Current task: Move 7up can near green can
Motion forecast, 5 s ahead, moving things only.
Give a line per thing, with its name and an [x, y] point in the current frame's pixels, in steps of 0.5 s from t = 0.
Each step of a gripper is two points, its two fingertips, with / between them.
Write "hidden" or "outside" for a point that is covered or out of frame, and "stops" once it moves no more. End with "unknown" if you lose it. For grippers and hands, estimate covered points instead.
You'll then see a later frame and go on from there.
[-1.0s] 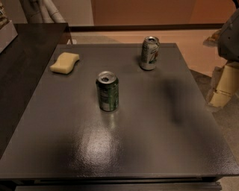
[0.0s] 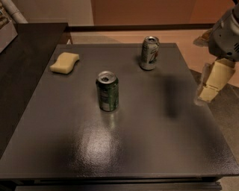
silver 7up can: [150, 53] [150, 53] [150, 53] [150, 53] [150, 53] [150, 53] [150, 53] [150, 53] [152, 53] [151, 55] [148, 61]
robot gripper: [199, 103]/[195, 43] [184, 94]/[187, 41] [174, 82]/[184, 38] [165, 73]/[181, 37] [155, 70]/[170, 42] [148, 67]/[162, 43] [144, 63]/[156, 41] [143, 58]/[153, 41] [147, 54]/[153, 45] [147, 56]/[153, 47] [145, 63]/[150, 52]

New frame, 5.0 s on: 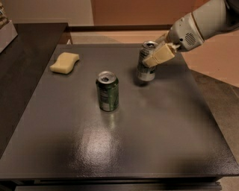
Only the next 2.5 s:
silver 7up can: [148, 61] [140, 73] [133, 85] [131, 90] [131, 92] [130, 92]
robot gripper: [145, 63]/[150, 52] [137, 76]/[141, 60] [131, 89]/[133, 69] [130, 95]/[131, 73] [129, 97]/[131, 74] [128, 97]/[130, 74]

